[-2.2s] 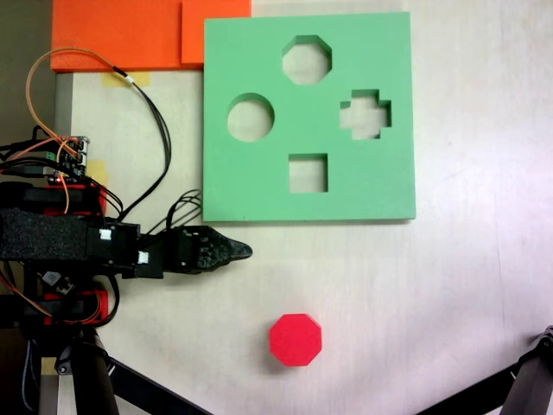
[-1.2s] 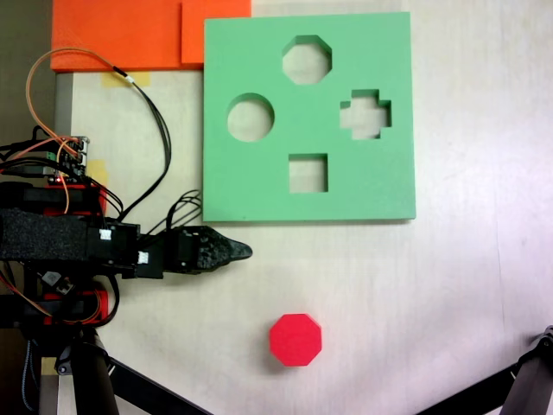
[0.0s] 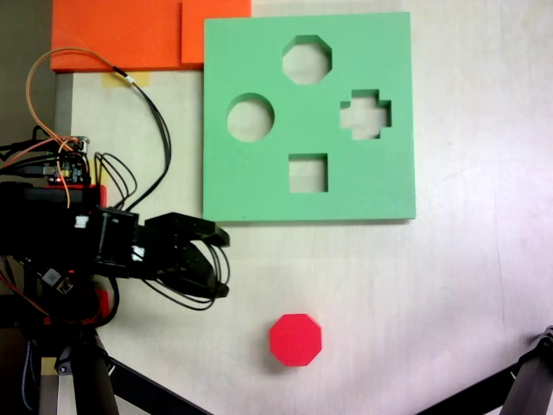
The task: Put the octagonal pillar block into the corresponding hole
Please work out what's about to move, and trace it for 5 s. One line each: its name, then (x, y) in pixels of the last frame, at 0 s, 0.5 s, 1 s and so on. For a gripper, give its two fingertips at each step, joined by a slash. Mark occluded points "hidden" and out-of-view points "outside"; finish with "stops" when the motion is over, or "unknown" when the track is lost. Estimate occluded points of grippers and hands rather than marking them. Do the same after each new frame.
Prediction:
red octagonal pillar block: (296, 340) (296, 340) (296, 340) (296, 340) (296, 340) (295, 337) (295, 334) (289, 331) (276, 237) (264, 148) (264, 86)
gripper: (236, 278)/(205, 252) (256, 317)/(210, 268) (291, 355)/(227, 279) (319, 363)/(257, 289) (324, 360)/(264, 290) (304, 343)/(265, 296) (294, 334)/(257, 290) (297, 336)/(259, 291) (300, 301)/(254, 258) (269, 162)/(209, 145) (292, 103)/(232, 94)

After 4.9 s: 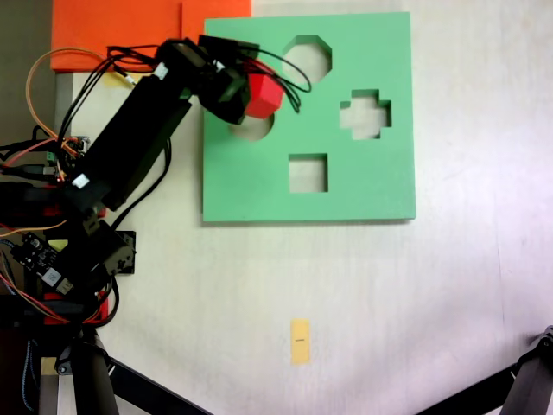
red octagonal pillar block: (257, 90) (292, 70) (299, 66) (307, 63) (309, 60) (307, 56) stops
gripper: (285, 108)/(225, 98) (319, 88)/(261, 77) (328, 84)/(271, 72) (333, 77)/(275, 70) (336, 74)/(279, 68) (335, 68)/(278, 63) (334, 67)/(278, 63) (338, 72)/(282, 67) (341, 74)/(286, 69) (353, 63)/(298, 61) (362, 55)/(277, 54)

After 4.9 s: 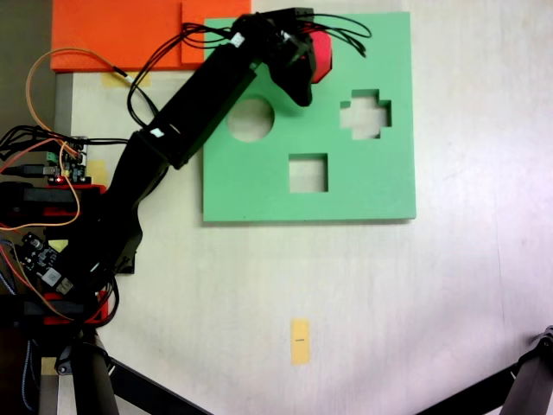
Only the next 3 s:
gripper: (367, 60)/(285, 58) (331, 83)/(236, 82) (297, 317)/(247, 280) (283, 282)/(255, 273) (253, 260)/(223, 258) (246, 265)/(212, 260) (246, 265)/(212, 261)

